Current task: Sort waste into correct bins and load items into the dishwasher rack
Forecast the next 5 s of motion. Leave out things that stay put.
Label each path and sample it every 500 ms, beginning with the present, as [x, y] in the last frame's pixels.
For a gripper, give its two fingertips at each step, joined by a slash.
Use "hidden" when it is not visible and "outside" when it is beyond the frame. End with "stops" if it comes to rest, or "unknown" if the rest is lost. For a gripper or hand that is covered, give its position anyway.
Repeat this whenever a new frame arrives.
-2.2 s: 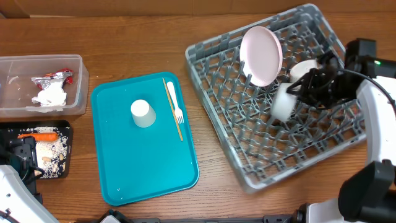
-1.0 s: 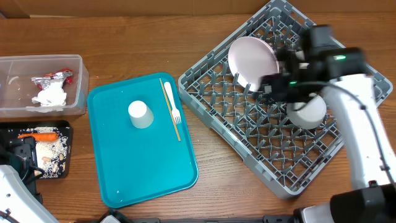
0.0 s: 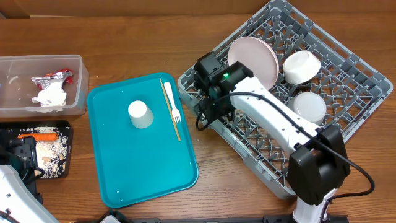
grey dishwasher rack: [285, 96] [285, 96] [294, 89] [301, 84] stops
pink plate: [254, 64] [254, 64] [269, 53] [282, 44] [286, 42] stops
white bowl: [301, 67] [301, 67] [315, 65] [327, 65] [330, 66] stops
pale grey bowl: [306, 110] [306, 110] [312, 107] stops
robot's right gripper: [204, 122]/[226, 110] [204, 118]/[214, 113] [210, 95]/[213, 94] [222, 69]/[225, 69] [223, 46]/[244, 48] [342, 34]/[365, 56] outside outside [379, 129]/[390, 152] [374, 132]/[385, 156] [381, 128]/[392, 153]

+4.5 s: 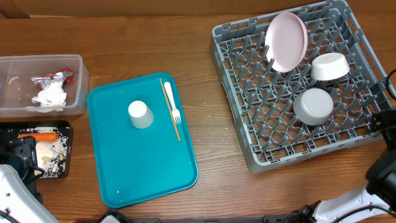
robot's right gripper: [374, 132]/[385, 156] [381, 128]/[392, 153] [371, 134]/[382, 157] [369, 139]/[380, 163] [385, 124]/[395, 154] [366, 133]/[376, 159] [356, 143]/[366, 169] [364, 141]/[372, 170] [353, 145]/[362, 172] [351, 142]/[360, 169] [346, 146]/[355, 173]

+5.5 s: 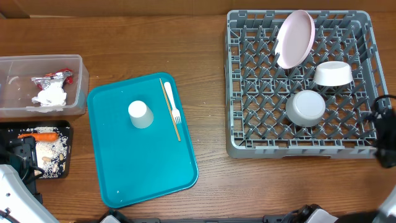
white cup: [141, 115] [141, 115] [141, 115] [141, 115] [141, 115] [141, 115] [141, 115] [141, 114] [141, 114] [142, 112] [160, 85]
robot's right gripper: [363, 123]/[374, 155] [300, 87]/[321, 97] [189, 106]/[217, 101] [144, 112]/[170, 100] [130, 115]/[155, 98] [130, 117]/[154, 101] [126, 120]/[149, 104] [128, 118]/[151, 103] [132, 118]/[151, 105] [133, 115]/[149, 105] [141, 109]/[157, 100]

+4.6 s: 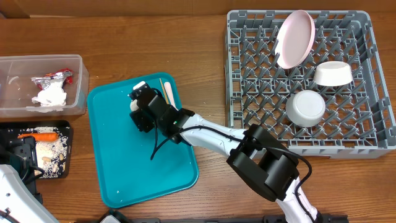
white cup: [142, 111] [165, 78] [241, 57] [351, 45] [373, 83] [369, 90] [367, 97] stops
robot's right gripper: [134, 115]/[149, 105] [146, 97]/[164, 89] [233, 36]/[254, 37] [354, 39]/[373, 52] [377, 68]/[393, 84] [372, 74]/[389, 92] [366, 69]/[388, 94] [340, 48]/[360, 70] [200, 68]/[226, 64] [156, 104]/[175, 97] [153, 115]/[172, 107]

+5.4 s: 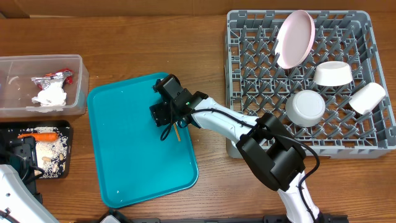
wooden chopstick: [170, 110] [168, 111] [165, 113] [162, 115] [162, 115] [160, 116] [160, 116] [167, 101] [207, 64] [251, 42] hidden
robot's right gripper: [154, 116]/[172, 110] [155, 118]/[171, 112] [154, 123]/[168, 117] [159, 119]/[166, 116] [160, 121]/[166, 119] [163, 120]/[164, 120] [162, 122]/[162, 122] [170, 101]/[170, 101] [208, 61]/[208, 61] [250, 47]/[250, 47] [243, 50]/[243, 50]

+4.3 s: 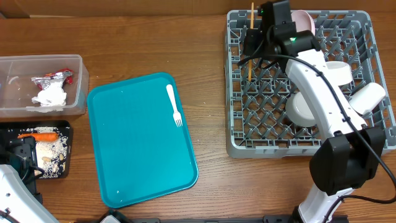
wooden chopstick: [251, 42] hidden hidden hidden [232, 61] stops
robot's right gripper: [251, 46]/[251, 46] [245, 51]/[245, 51] [228, 53]/[251, 55] [206, 56]/[231, 55] [168, 98]/[188, 91] [159, 113]/[177, 106] [159, 111]/[177, 104] [159, 113]/[177, 106] [158, 115]/[174, 109] [164, 112]/[175, 110] [168, 110]/[170, 109]

